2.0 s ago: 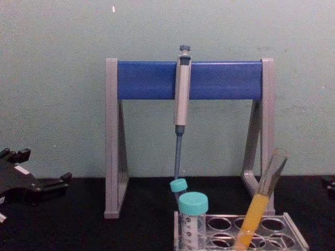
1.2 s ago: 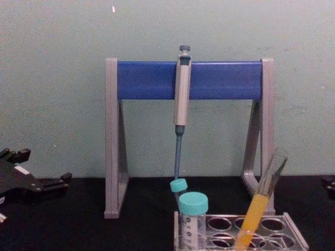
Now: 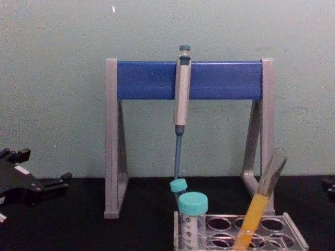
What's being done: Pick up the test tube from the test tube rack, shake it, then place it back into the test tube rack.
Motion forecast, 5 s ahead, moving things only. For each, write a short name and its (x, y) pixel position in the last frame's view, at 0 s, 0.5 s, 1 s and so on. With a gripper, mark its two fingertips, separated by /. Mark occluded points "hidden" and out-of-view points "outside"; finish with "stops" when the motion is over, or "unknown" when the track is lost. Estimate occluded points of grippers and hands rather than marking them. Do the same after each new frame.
robot's right gripper: (326, 183)/outside (323, 195)/outside (323, 213)/outside (305, 216)/(333, 189) (270, 214)/(299, 188) (246, 205)/(275, 180) (236, 204)/(266, 180) (235, 205)/(264, 182) (239, 200)/(260, 184) (247, 195)/(255, 189) (248, 194)/(255, 189)

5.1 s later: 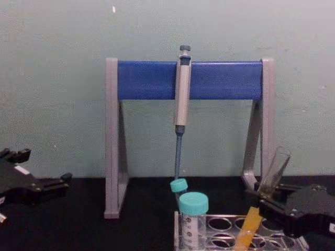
glass test tube with orange liquid: (260, 203) (261, 197) (262, 191) (265, 174) (268, 162) (268, 156) (255, 155) (256, 142) (262, 142) (267, 146) (271, 140)
robot's right gripper: (248, 195)/(255, 189) (246, 193)/(253, 187) (250, 182)/(256, 176) (252, 166)/(259, 160) (258, 148)/(264, 143) (259, 148)/(265, 142) (244, 147)/(251, 141) (240, 132)/(247, 128) (277, 128)/(284, 124) (265, 138)/(272, 133) (229, 128)/(236, 123)

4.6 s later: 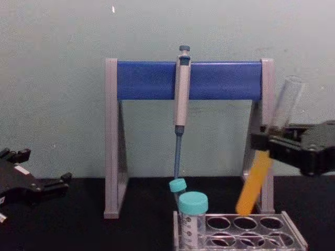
glass test tube with orange liquid: (269, 147) (271, 138) (277, 133) (282, 144) (252, 139) (265, 133) (287, 135) (286, 138) (288, 145) (290, 155) (293, 164)
robot's right gripper: (254, 138)/(261, 133) (230, 123)/(238, 118) (272, 124)/(279, 119) (268, 137)/(275, 132) (230, 129)/(237, 124) (256, 121)/(264, 117) (275, 128)/(282, 123) (274, 128)/(281, 124) (277, 132)/(284, 128) (284, 141)/(291, 137) (282, 154)/(289, 150)

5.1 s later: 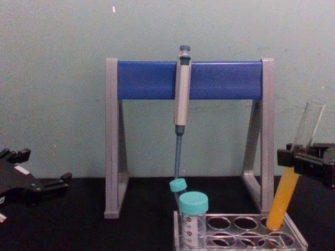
glass test tube with orange liquid: (294, 166) (290, 172) (287, 178) (284, 183) (281, 191) (279, 196) (279, 198) (282, 201) (284, 203) stops
robot's right gripper: (282, 156)/(289, 151) (278, 161)/(285, 156) (274, 169)/(281, 164) (271, 172)/(278, 167) (269, 180)/(275, 176) (266, 185)/(273, 181) (267, 188)/(273, 184) (262, 191)/(276, 182) (255, 195)/(282, 178) (259, 194)/(288, 176) (280, 182)/(310, 164)

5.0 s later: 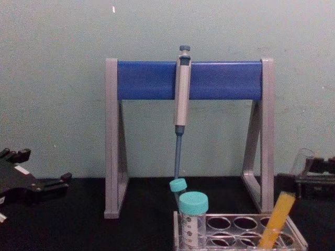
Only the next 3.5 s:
robot's right gripper: (280, 182)/(310, 164) (297, 154)/(328, 136) (310, 118)/outside (314, 123)/outside (316, 141)/outside (311, 162)/outside (301, 176)/outside (301, 177)/outside

